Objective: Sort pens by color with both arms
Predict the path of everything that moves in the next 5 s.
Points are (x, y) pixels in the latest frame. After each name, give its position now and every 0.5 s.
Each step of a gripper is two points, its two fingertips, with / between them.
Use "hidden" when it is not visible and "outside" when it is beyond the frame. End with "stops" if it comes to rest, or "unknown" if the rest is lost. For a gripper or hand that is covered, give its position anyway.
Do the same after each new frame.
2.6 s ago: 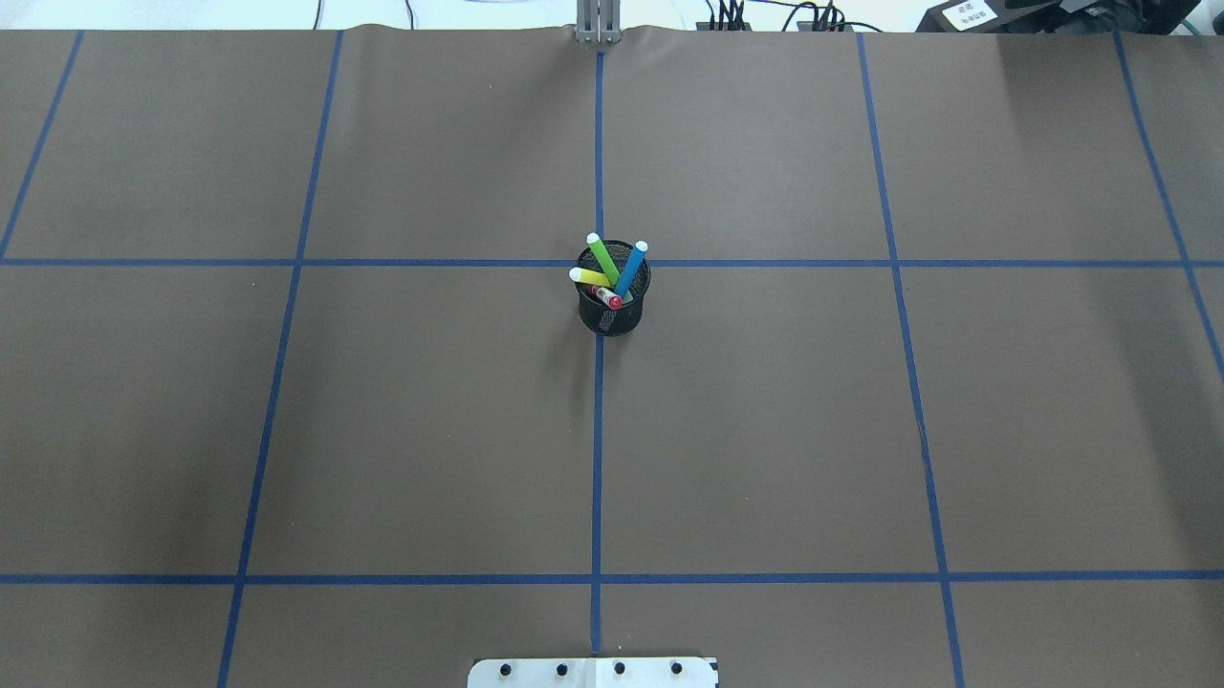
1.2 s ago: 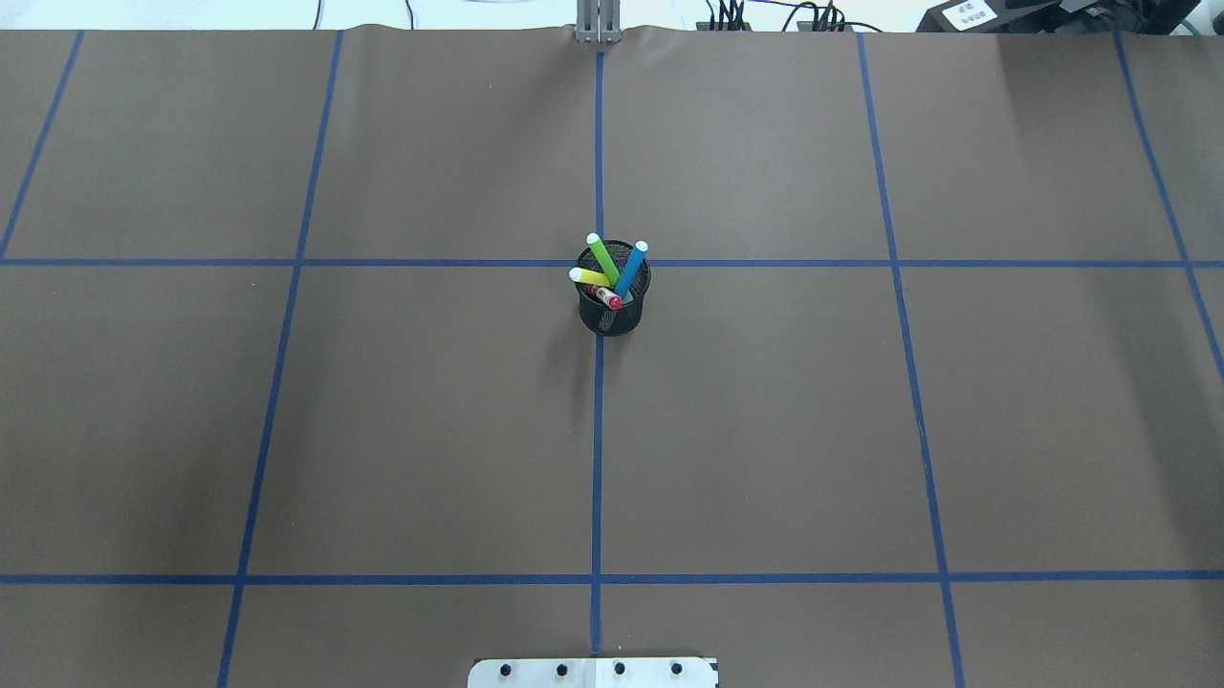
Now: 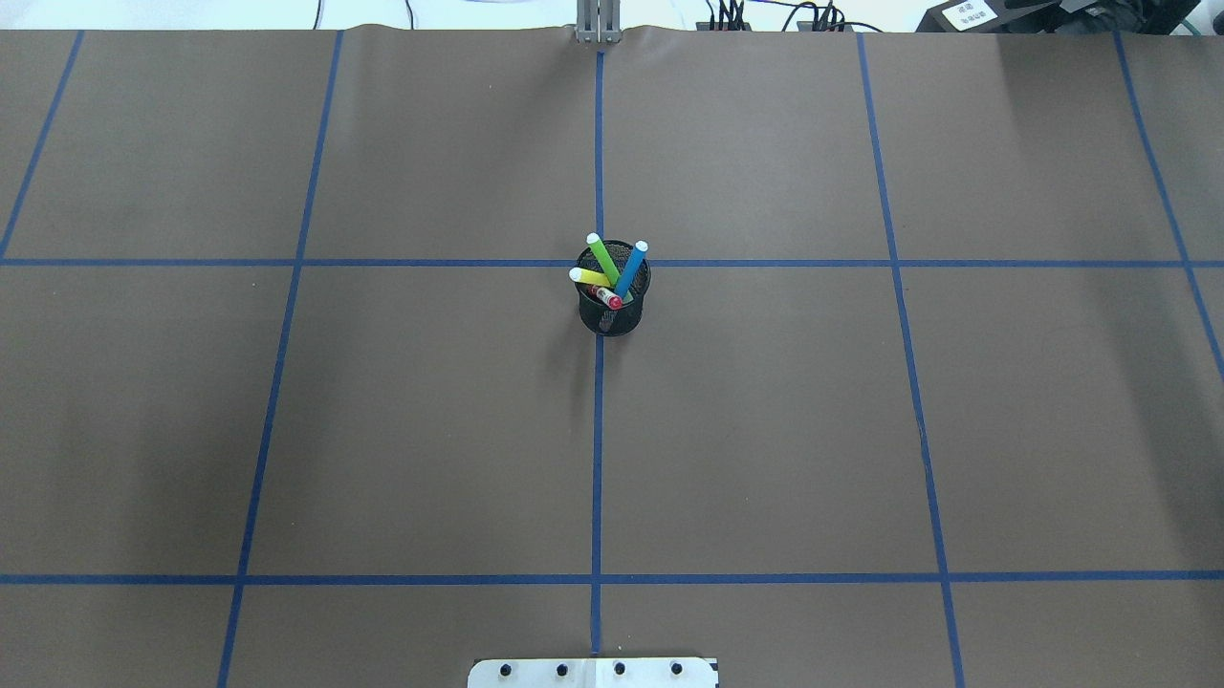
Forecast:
robot's left gripper: outside outside outside outside/(8, 141) (136, 125)/(188, 164) (361, 174)/(418, 213) (428, 172)/(488, 209) (430, 171)/(490, 207) (426, 165)/(485, 202) stops
robot's right gripper: outside outside outside outside outside outside outside (1102, 163)/(1171, 202) (929, 139)/(1000, 185) (850, 139)/(922, 186) (764, 145)/(836, 190)

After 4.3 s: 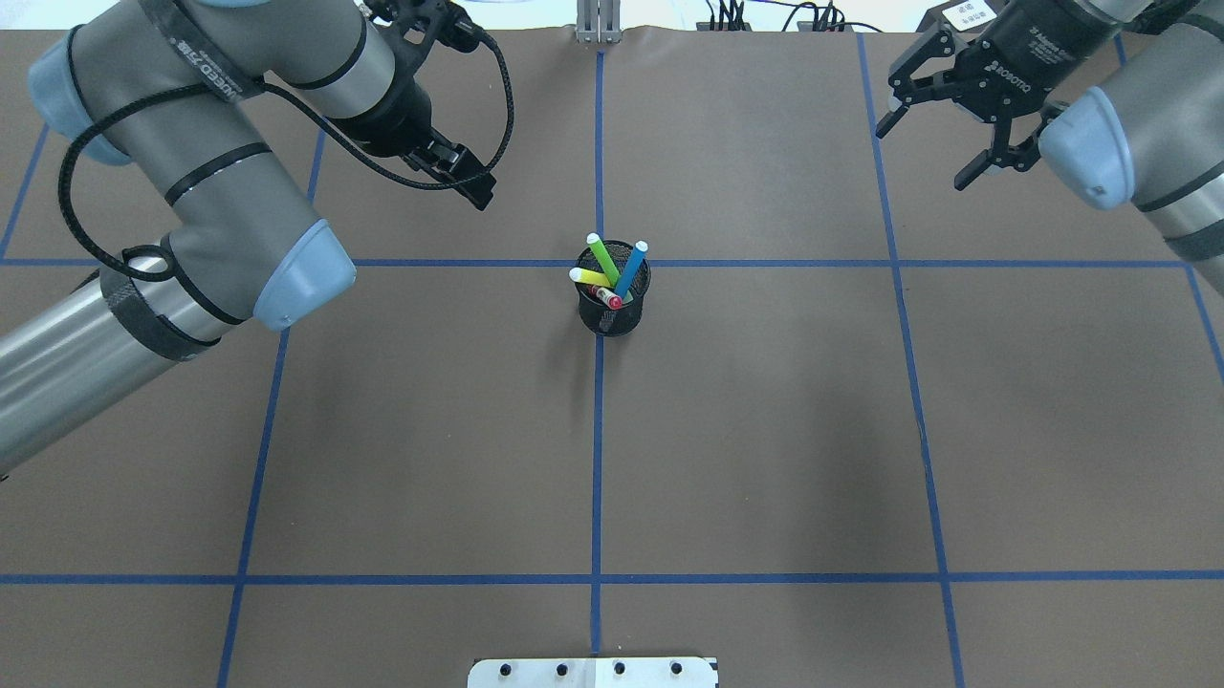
robot's left gripper: (425, 164)/(484, 201) (425, 163)/(484, 199) (425, 158)/(485, 194) (416, 150)/(477, 186) (402, 147)/(462, 182) (393, 153)/(451, 188) stops
robot's right gripper: (880, 137)/(953, 184) (794, 144)/(866, 190) (727, 155)/(797, 197) (642, 164)/(713, 200) (623, 199)/(693, 232) (618, 223)/(685, 252) (628, 231)/(686, 255) (625, 239)/(674, 259) (619, 251)/(663, 269) (629, 256)/(650, 265) (634, 235)/(647, 241)

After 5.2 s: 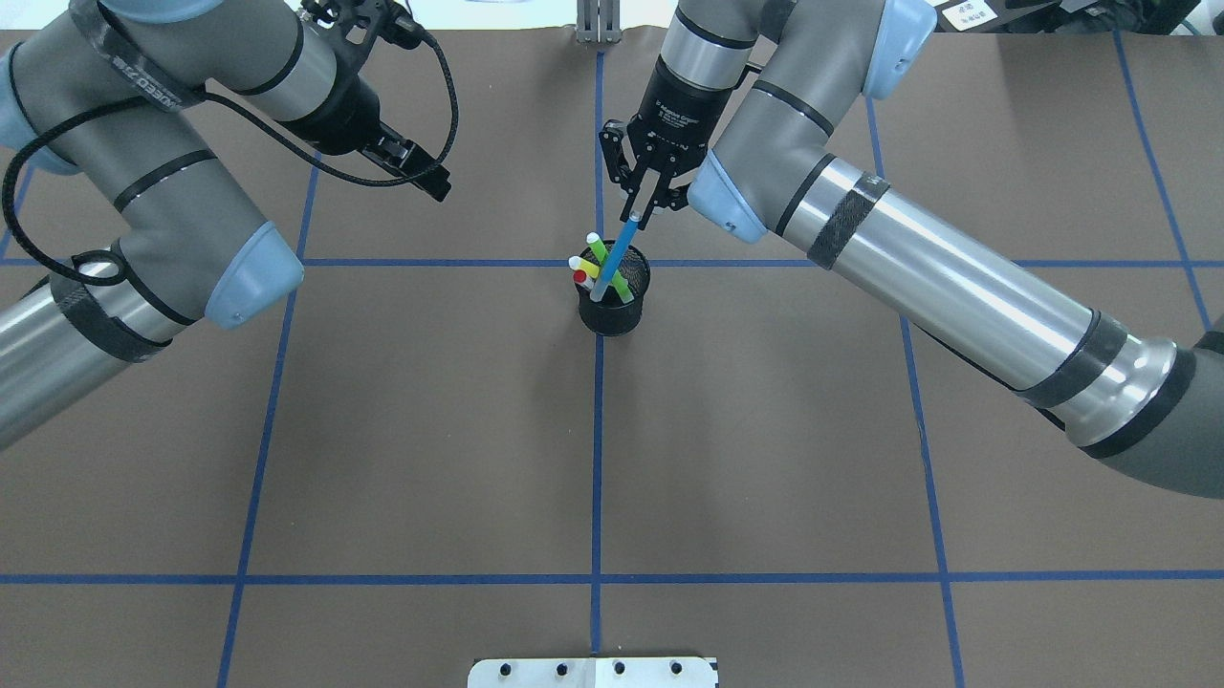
blue pen: (614, 260) (616, 202) (635, 126) hidden hidden hidden hidden (691, 96) (678, 126) (671, 141) hidden
robot's left gripper: (386, 157)/(444, 192) (383, 160)/(440, 194) (381, 163)/(439, 197) (380, 165)/(438, 197) (380, 167)/(438, 199) (372, 171)/(431, 202) (363, 178)/(421, 207) (357, 175)/(414, 204) stops
robot's right gripper: (626, 219)/(639, 225) (629, 164)/(644, 171) (666, 58)/(681, 66) outside outside (747, 17)/(761, 20) (721, 72)/(735, 74) (688, 87)/(701, 89) (677, 119)/(690, 121) (668, 140)/(684, 142) (618, 125)/(678, 130)

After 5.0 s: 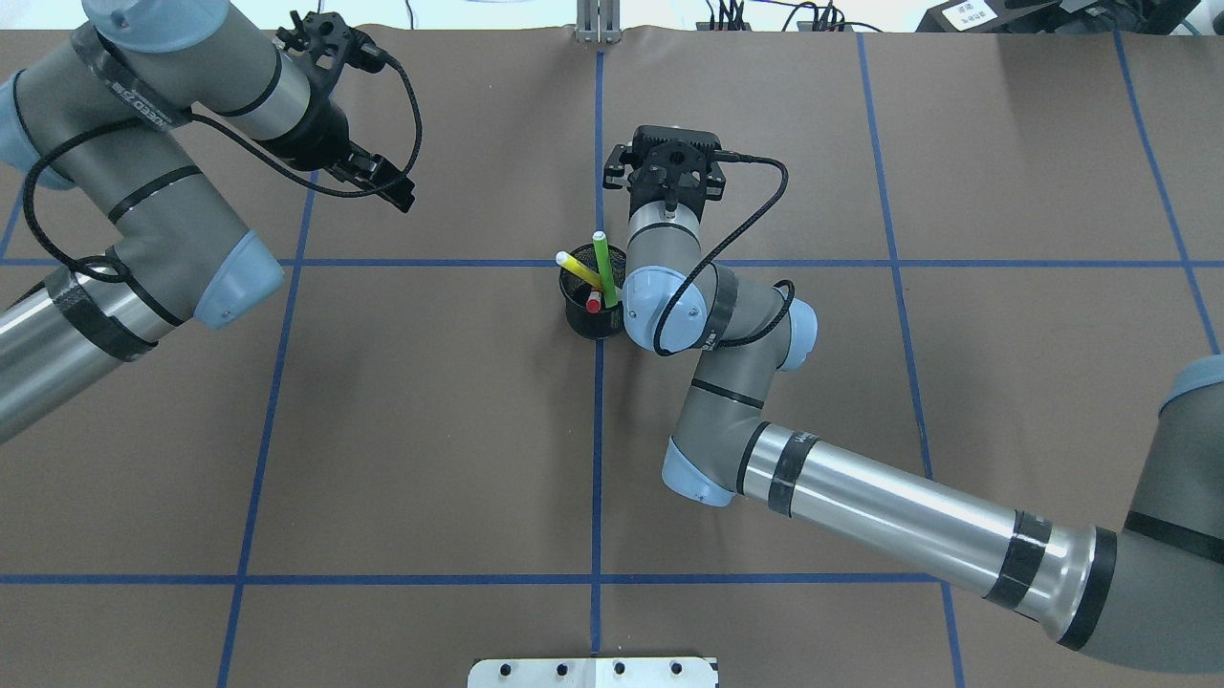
red and white marker: (595, 302) (595, 302) (595, 302) (595, 302) (595, 302) hidden hidden hidden hidden (555, 327) (544, 331)
robot's left gripper: (353, 176)/(411, 203) (366, 171)/(429, 190) (430, 187)/(503, 194) (503, 229)/(584, 235) (546, 261)/(623, 269) (561, 292)/(628, 300) (567, 303)/(618, 309) (569, 309)/(602, 313) (583, 310)/(597, 311) (558, 326)/(574, 327) (537, 352)/(555, 353)
robot's right gripper: (624, 129)/(680, 134) (624, 56)/(697, 58) outside outside (847, 11)/(917, 13) stops

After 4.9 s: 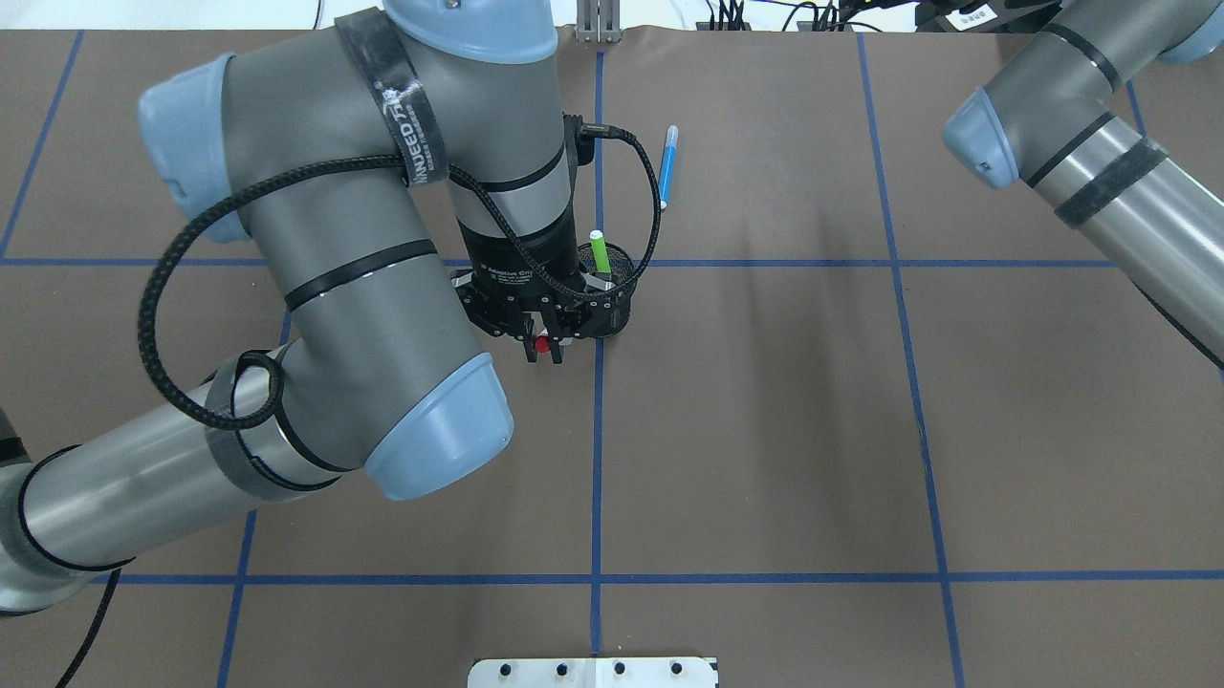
red and white marker: (545, 338) (537, 266) (530, 199) hidden hidden hidden (608, 117) hidden (611, 151) stops
robot's left gripper: (538, 352)/(556, 353) (528, 270)/(546, 270) (524, 135)/(540, 136) (550, 87)/(564, 87) (575, 115)/(589, 115) (593, 147)/(605, 146) (601, 146)/(613, 146) (588, 145)/(623, 144) (575, 124)/(642, 120) (532, 53)/(602, 47) (441, 14)/(512, 9)
robot's right gripper: (843, 15)/(913, 18) (842, 14)/(911, 17) (841, 13)/(911, 15) (840, 12)/(910, 14) (839, 12)/(909, 14) (841, 13)/(911, 15) (843, 13)/(913, 15) (844, 12)/(914, 13) (842, 11)/(913, 12) (818, 11)/(884, 20) (753, 43)/(821, 51)

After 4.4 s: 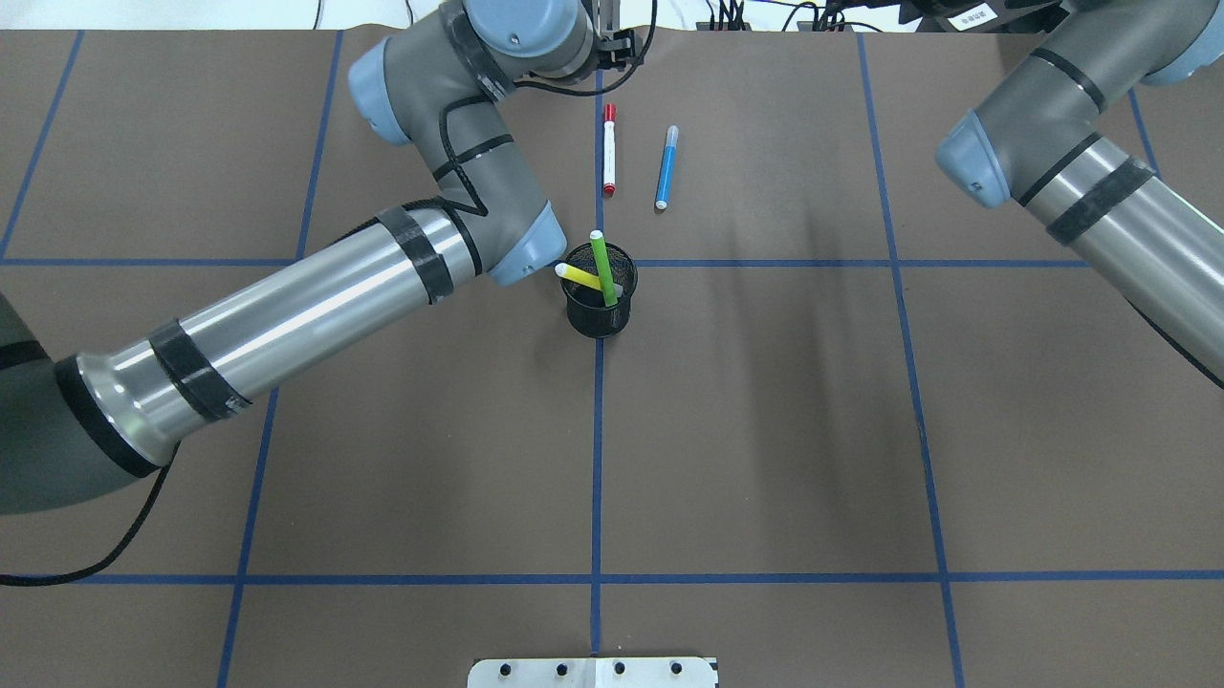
robot's left gripper: (545, 67)/(615, 60) (458, 20)/(530, 14) outside outside outside outside outside outside stops
robot's right gripper: (827, 9)/(895, 16) (767, 34)/(834, 42) (699, 82)/(774, 88) (666, 137)/(744, 139) (623, 176)/(700, 175) (571, 197)/(648, 192) (571, 238)/(641, 228) (592, 249)/(634, 242) (588, 249)/(629, 242) (586, 258)/(618, 251) (592, 256)/(614, 251)

